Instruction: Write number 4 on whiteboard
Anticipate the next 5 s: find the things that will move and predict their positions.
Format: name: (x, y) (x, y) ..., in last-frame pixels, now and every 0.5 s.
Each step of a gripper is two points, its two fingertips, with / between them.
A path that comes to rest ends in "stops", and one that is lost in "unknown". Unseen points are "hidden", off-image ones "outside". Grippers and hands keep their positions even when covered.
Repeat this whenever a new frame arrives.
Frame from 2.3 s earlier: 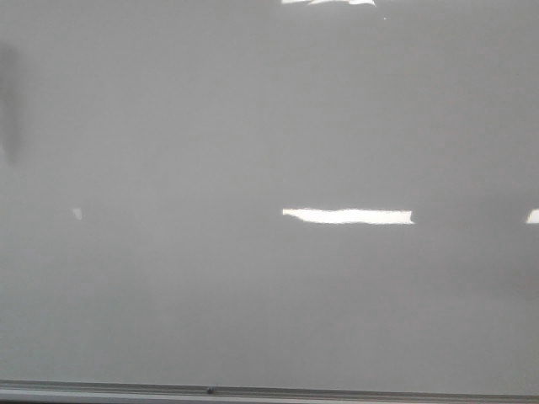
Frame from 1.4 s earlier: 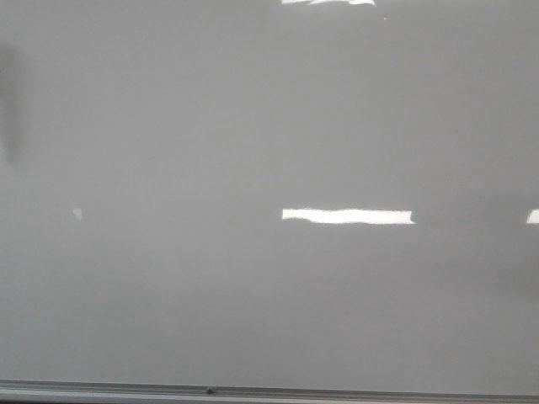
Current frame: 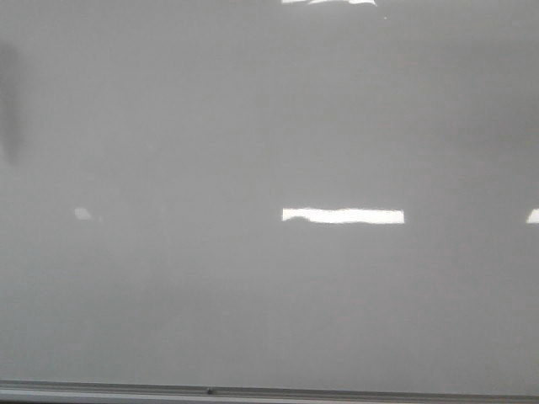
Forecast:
black-tipped whiteboard marker with taped magnet: hidden hidden hidden hidden hidden hidden hidden (14, 25) (92, 8) (203, 17) (240, 52)
left gripper: outside outside outside outside outside (10, 72)/(0, 105) outside outside (96, 25)/(72, 24) (199, 41)/(174, 38) (227, 88)/(204, 79)

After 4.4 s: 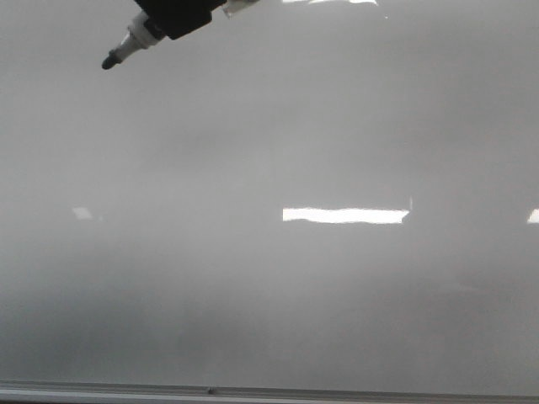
black-tipped whiteboard marker with taped magnet: (194, 8) (231, 44) (268, 79) (287, 92) (304, 86) (328, 78) hidden (521, 21) (465, 26) (409, 31) (391, 40)
left gripper: (192, 30)/(167, 29) (220, 77)/(197, 69) (248, 124)/(227, 109) (262, 141)/(243, 125) (206, 90)/(186, 80) (128, 17)/(105, 15) outside outside outside outside outside
right gripper: outside outside (375, 89)/(345, 50) (374, 86)/(348, 49) (386, 77)/(363, 44) (406, 69)/(383, 38) outside outside outside (410, 44)/(403, 23) (419, 52)/(412, 31)

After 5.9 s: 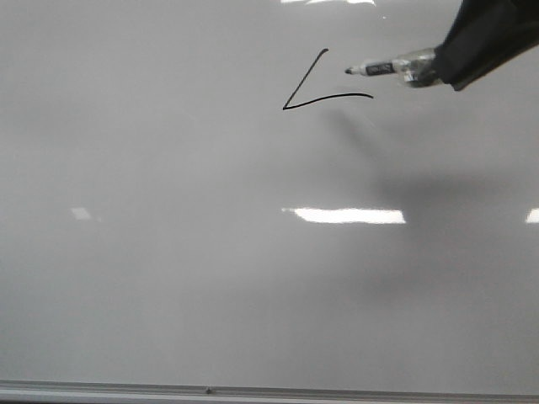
black-tipped whiteboard marker with taped magnet: (409, 65) (404, 41) (399, 18) (396, 3) hidden hidden (420, 7) (146, 34) (2, 51) (1, 59) (2, 80)
left gripper: outside outside outside outside outside (402, 24)/(366, 21) (353, 27)/(326, 29) outside outside outside (15, 110)/(0, 112)
right gripper: (446, 80)/(440, 56) (474, 55)/(460, 34) (501, 30)/(480, 13) (518, 15)/(493, 0) outside outside outside outside outside outside outside

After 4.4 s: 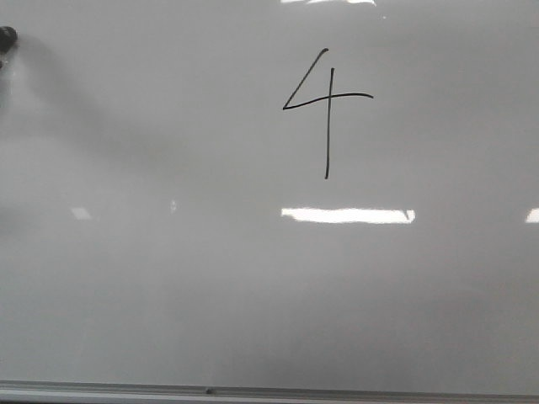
black-tipped whiteboard marker with taped magnet: (1, 52) (3, 79) (1, 83) stops
left gripper: outside (18, 114)/(0, 114) (8, 97)/(0, 105) outside outside outside outside outside outside outside outside

